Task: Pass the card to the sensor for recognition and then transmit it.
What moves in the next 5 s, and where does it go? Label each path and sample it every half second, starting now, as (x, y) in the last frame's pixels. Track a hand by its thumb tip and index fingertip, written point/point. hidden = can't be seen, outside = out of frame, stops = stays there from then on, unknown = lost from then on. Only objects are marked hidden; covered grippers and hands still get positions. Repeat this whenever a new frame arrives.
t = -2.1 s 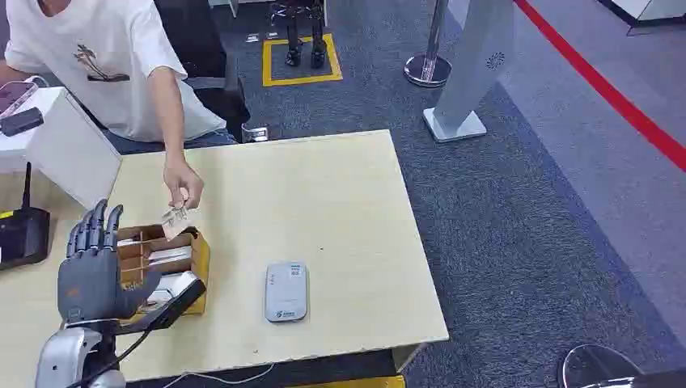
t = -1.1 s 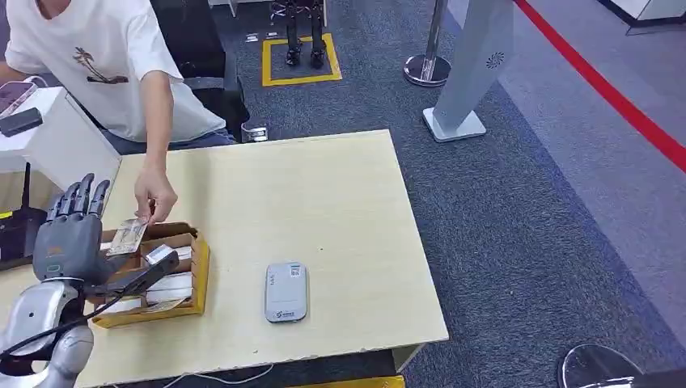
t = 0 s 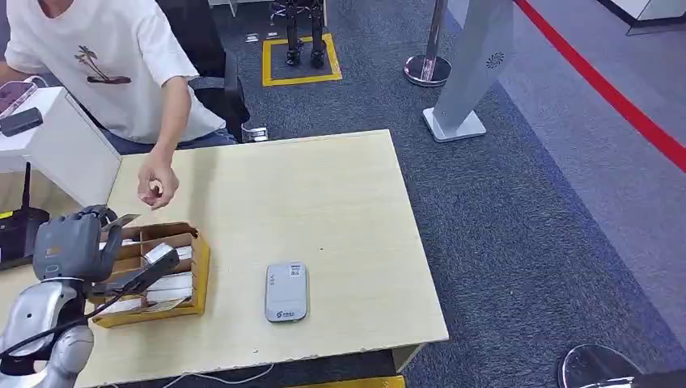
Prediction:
beige printed card: (120, 223) (162, 227) (218, 246) (238, 270) (251, 283) (260, 275) (269, 275) (274, 282) (277, 287) (280, 291) (268, 282)
left robot hand: (116, 228)/(114, 217) (167, 231)/(166, 221) (229, 251)/(230, 242) (244, 275)/(245, 266) (249, 287)/(249, 278) (257, 281)/(255, 269) (267, 280)/(265, 269) (272, 285)/(270, 275) (275, 291)/(273, 281) (281, 294)/(279, 284) (267, 287)/(262, 275)
human hand on the right: (145, 196)/(153, 207) (130, 177)/(134, 184) stops

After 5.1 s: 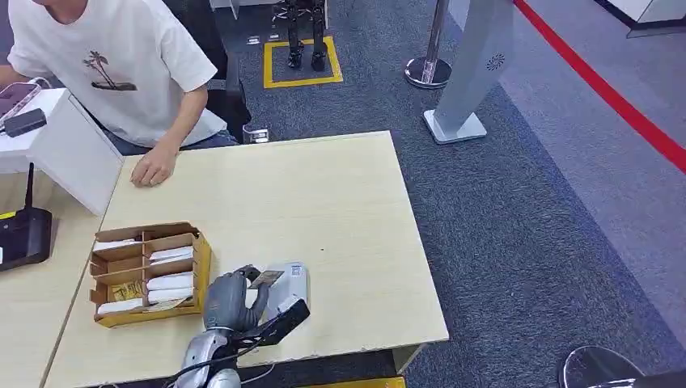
beige printed card: (266, 280) (178, 247) (129, 238) (80, 229) (63, 216) (96, 197) (122, 182) stops
left robot hand: (264, 285)/(258, 273) (180, 253)/(169, 242) (130, 244)/(121, 232) (80, 236)/(73, 222) (60, 239)/(47, 214) (85, 260)/(55, 207) (108, 282)/(66, 208) (124, 310)/(88, 238) (140, 337)/(111, 268) (140, 347)/(119, 279) (143, 339)/(124, 271)
human hand on the right: (133, 178)/(137, 185) (132, 177)/(136, 184) (106, 189)/(107, 200) (81, 202)/(78, 216) (76, 201)/(73, 216) (102, 182)/(103, 194) (122, 168)/(127, 176) (123, 170)/(127, 180) stops

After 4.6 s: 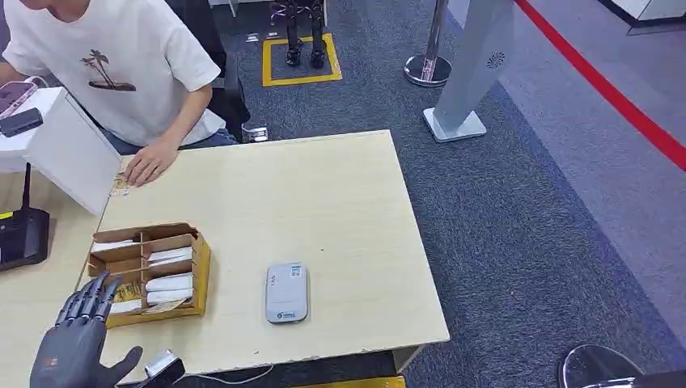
left robot hand: (139, 348)/(119, 280) (144, 337)/(125, 269) (166, 331)/(152, 263) (173, 333)/(158, 264) (173, 343)/(156, 274) (174, 352)/(154, 284) (174, 349)/(153, 283) (177, 348)/(158, 283) (181, 350)/(164, 285) (179, 347)/(162, 283) (177, 341)/(159, 278)
human hand on the right: (125, 173)/(129, 183) (124, 173)/(128, 183) (125, 173)/(128, 182) (126, 173)/(129, 182) (126, 173)/(129, 182) (126, 173)/(129, 182) (126, 173)/(129, 182) (117, 153)/(114, 153) (57, 105)/(42, 96) (23, 84)/(0, 70) (30, 93)/(6, 73)

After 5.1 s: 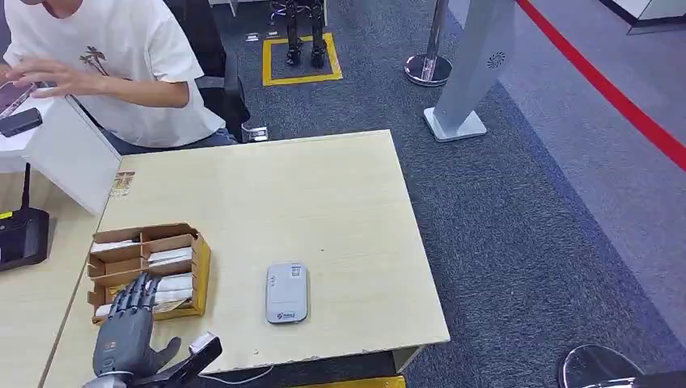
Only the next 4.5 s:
tan card: (165, 305) (165, 305) (165, 305) (168, 310) (169, 309) (149, 297) (69, 257) (61, 194) (68, 173) (74, 156)
left robot hand: (177, 340)/(159, 277) (177, 335)/(159, 273) (176, 329)/(160, 270) (165, 314)/(167, 304) (167, 312)/(167, 301) (146, 302)/(145, 292) (71, 260)/(70, 252) (59, 198)/(57, 189) (67, 179)/(65, 168) (74, 163)/(71, 151)
human hand on the right: (32, 95)/(7, 74) (32, 89)/(13, 74) (30, 89)/(13, 76) (31, 93)/(9, 78) (30, 95)/(6, 78) (33, 98)/(2, 79) (35, 98)/(5, 81) (68, 135)/(94, 151) (78, 145)/(88, 157) (86, 152)/(84, 162)

